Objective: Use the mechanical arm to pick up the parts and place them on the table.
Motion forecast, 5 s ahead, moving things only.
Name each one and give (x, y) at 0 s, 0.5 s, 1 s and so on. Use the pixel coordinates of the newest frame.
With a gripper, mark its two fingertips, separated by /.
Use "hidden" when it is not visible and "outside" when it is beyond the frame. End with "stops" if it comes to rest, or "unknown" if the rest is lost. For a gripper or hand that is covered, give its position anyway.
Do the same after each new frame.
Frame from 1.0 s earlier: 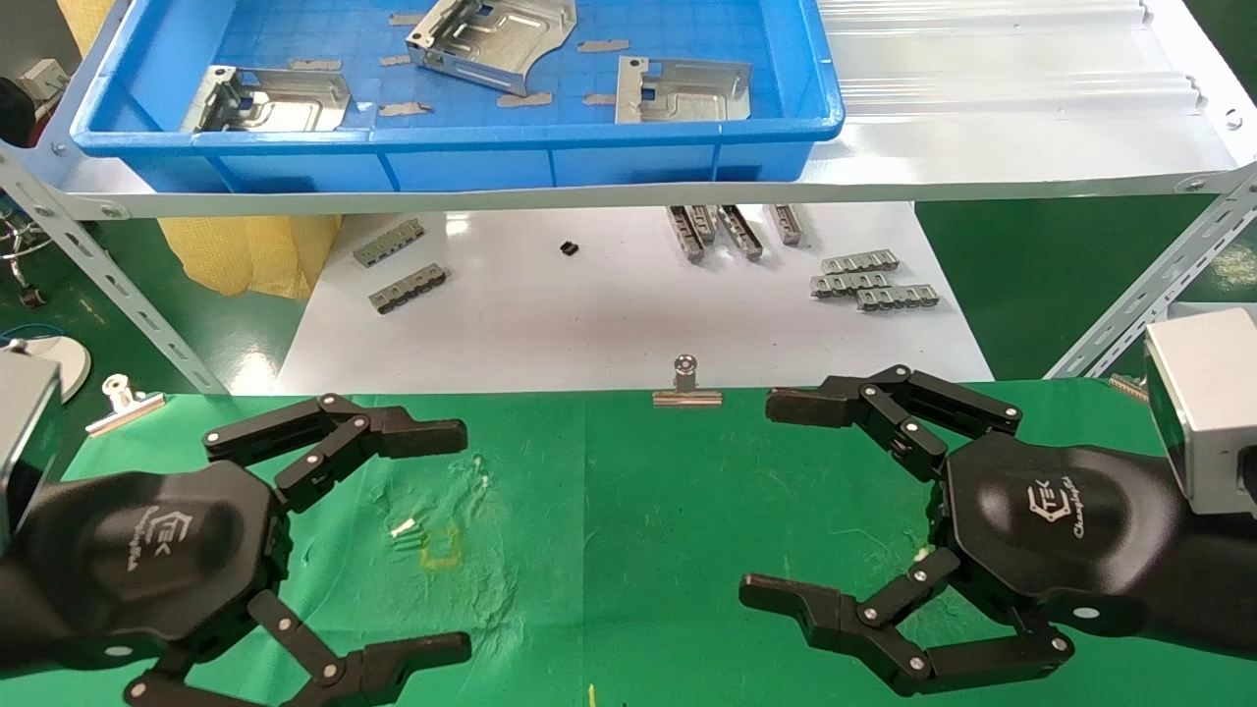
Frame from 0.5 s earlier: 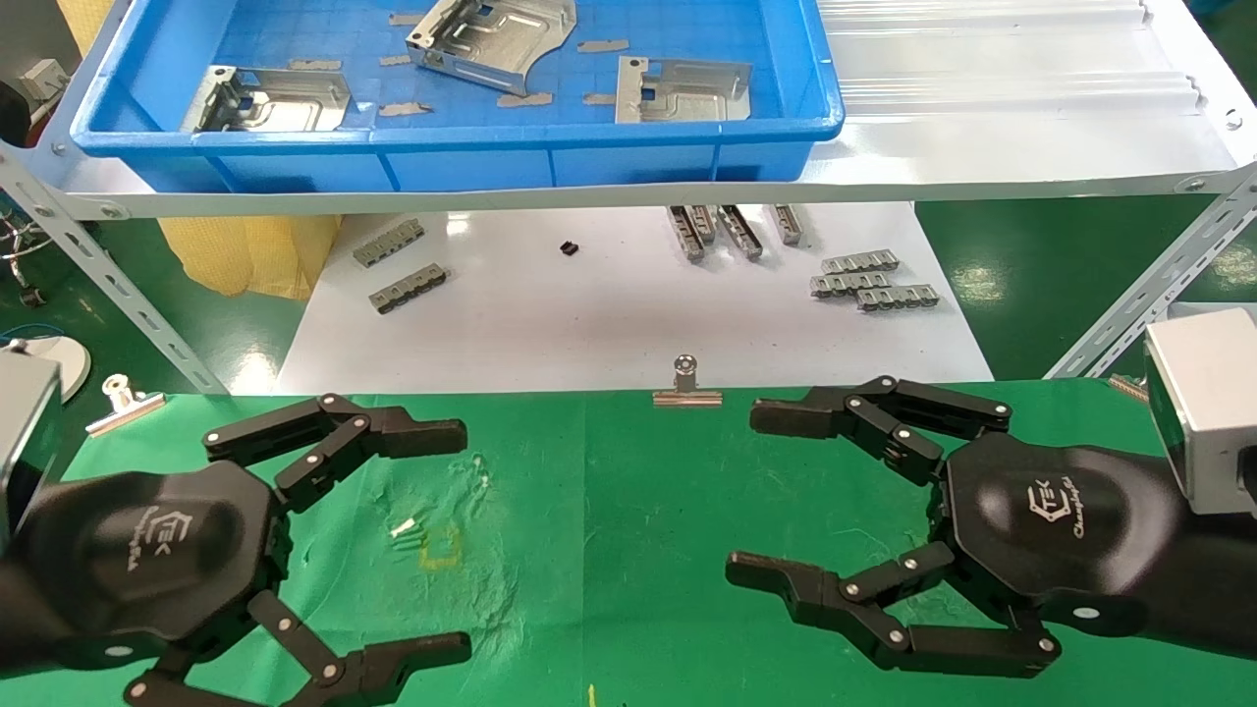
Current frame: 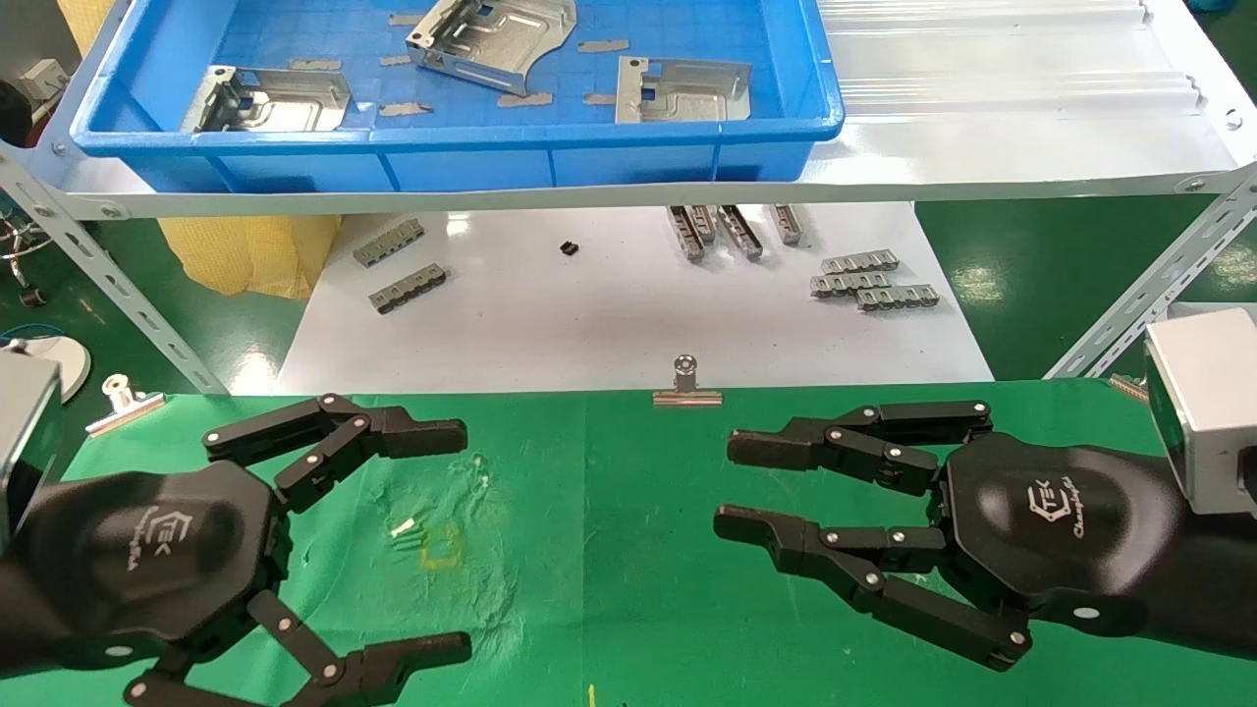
stamped metal plate with curved cutout: (493, 37) (493, 37) (493, 37) (493, 37) (493, 37) (493, 37) (494, 38) (493, 31) (489, 0) (504, 205) (493, 415)
robot's left gripper: (473, 643)/(469, 464) (473, 643)/(469, 464) (475, 558)/(463, 396) (486, 162)/(435, 68) (486, 9)/outside (484, 45)/(418, 5) (479, 37)/(432, 11) (468, 11)/(448, 0) outside (518, 127)/(513, 108) (483, 393)/(483, 375)
robot's right gripper: (821, 511)/(823, 441) (815, 483)/(816, 464) (815, 477)/(815, 470) (815, 477)/(815, 470) (815, 477)/(815, 470) (816, 487)/(817, 461) (823, 519)/(826, 436) (842, 553)/(844, 414) (850, 564)/(851, 408) stops

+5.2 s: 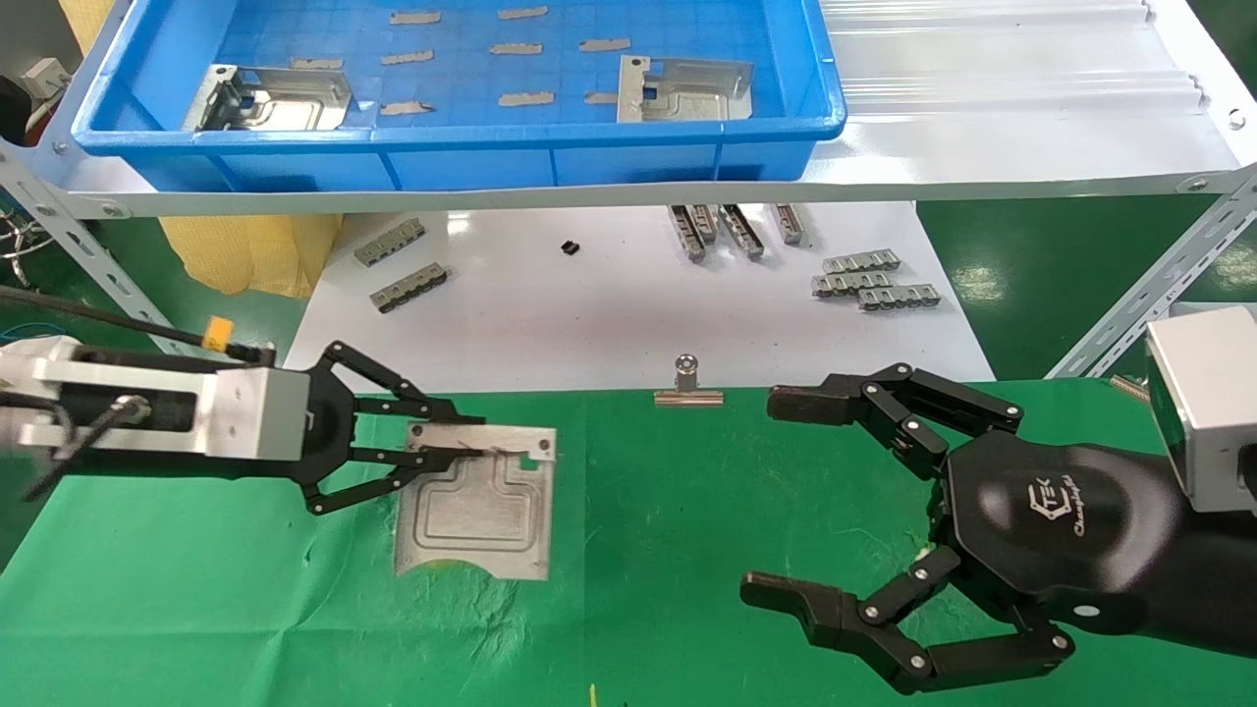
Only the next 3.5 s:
stamped metal plate with curved cutout: (475, 501) (446, 506) (440, 523) (440, 567) (438, 587) stops
robot's left gripper: (469, 438)/(470, 422) (446, 469)/(446, 456) (448, 470)/(448, 453) (440, 533)/(444, 485) (438, 511)/(431, 432) (441, 464)/(417, 380) (449, 460)/(425, 373) (458, 458)/(433, 364)

